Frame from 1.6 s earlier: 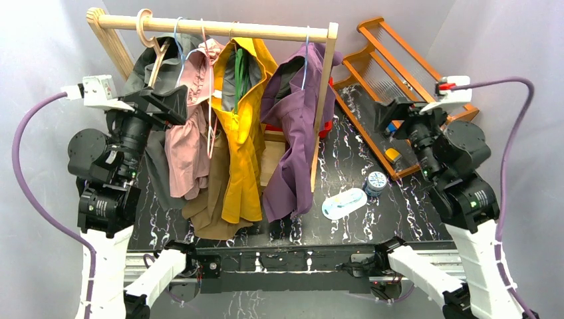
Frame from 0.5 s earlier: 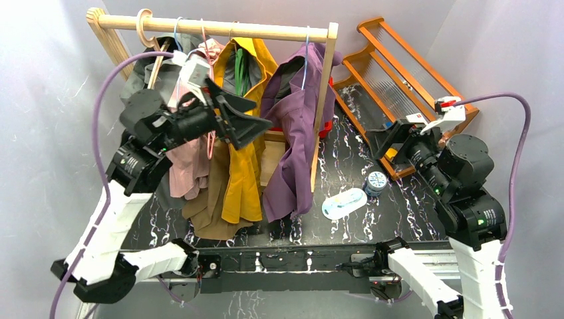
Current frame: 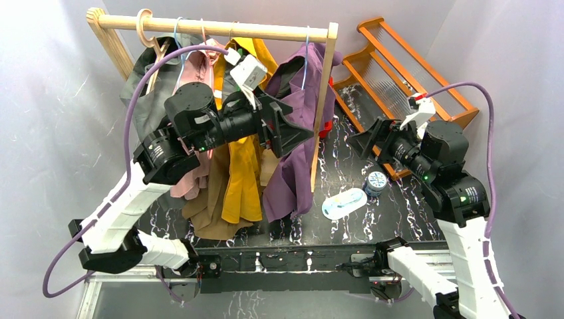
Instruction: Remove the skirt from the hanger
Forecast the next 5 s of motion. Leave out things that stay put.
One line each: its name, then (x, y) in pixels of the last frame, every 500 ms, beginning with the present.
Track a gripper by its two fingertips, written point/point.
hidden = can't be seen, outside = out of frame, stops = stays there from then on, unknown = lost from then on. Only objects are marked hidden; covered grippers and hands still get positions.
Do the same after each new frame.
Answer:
purple pleated skirt: (293, 129) (295, 130) (297, 131) (299, 132) (299, 129) (294, 130) (291, 138) (276, 140) (257, 154) (247, 180) (248, 190)
light blue wire hanger: (302, 72) (303, 72) (304, 72) (305, 72) (306, 70) (304, 68) (298, 66) (280, 62) (262, 71) (262, 103) (270, 117)
robot's left gripper: (294, 109)/(314, 131) (297, 98)/(322, 109) (290, 88)/(316, 97) (295, 82)/(312, 87) (306, 87)/(313, 88) (302, 84)/(304, 85) (296, 78)/(299, 79) (290, 73)/(293, 74) (264, 80)/(266, 81) (250, 106)/(253, 107) (262, 130)/(264, 131)
robot's right gripper: (347, 138)/(371, 138) (338, 143)/(359, 139) (338, 143)/(360, 136) (339, 142)/(361, 136) (339, 144)/(360, 138) (338, 144)/(359, 139) (335, 143)/(356, 139) (333, 143)/(353, 139) (330, 141)/(350, 138) (329, 141)/(349, 138) (290, 161)/(305, 153)

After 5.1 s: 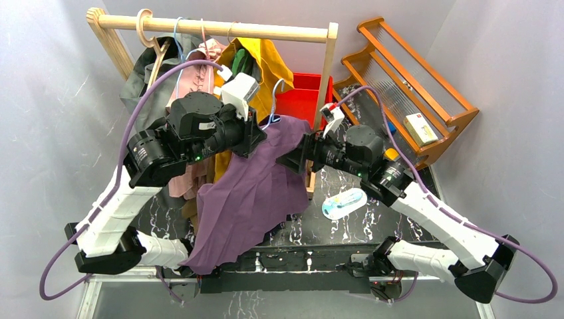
purple pleated skirt: (248, 191) (252, 192) (256, 193) (260, 197) (265, 202) (265, 207) stops
light blue wire hanger: (271, 118) (272, 123) (273, 127) (267, 142) (266, 152) (265, 156) stops
robot's left gripper: (264, 133)/(266, 134) (270, 139)/(272, 140) (271, 140)/(273, 142) (270, 161)/(271, 162) (267, 156)/(272, 156) (259, 149)/(271, 149) (255, 151)/(264, 152) (250, 145)/(265, 145) (246, 149)/(261, 150) (255, 149)/(257, 150) (255, 144)/(255, 144)
robot's right gripper: (276, 158)/(293, 152) (272, 135)/(290, 135) (278, 135)/(278, 135) (277, 143)/(277, 143) (272, 145)/(272, 145) (272, 145)/(272, 145) (274, 146)/(274, 146) (276, 147)/(276, 147) (277, 148)/(277, 148) (278, 149)/(278, 149) (289, 151)/(289, 151)

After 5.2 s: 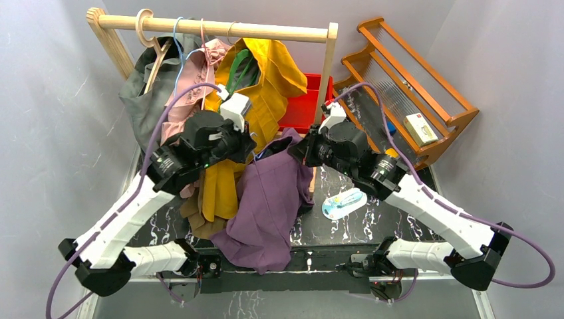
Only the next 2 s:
purple pleated skirt: (265, 204) (267, 197) (264, 192) (256, 193) (248, 196)
light blue wire hanger: (262, 156) (260, 150) (257, 150) (246, 153) (244, 153)
robot's left gripper: (254, 142)/(255, 143) (256, 143)/(257, 144) (249, 146)/(249, 147) (231, 145)/(232, 146) (235, 141)/(235, 141)
robot's right gripper: (290, 149)/(290, 149) (292, 133)/(292, 133) (305, 127)/(305, 127) (291, 138)/(291, 138) (276, 139)/(276, 139)

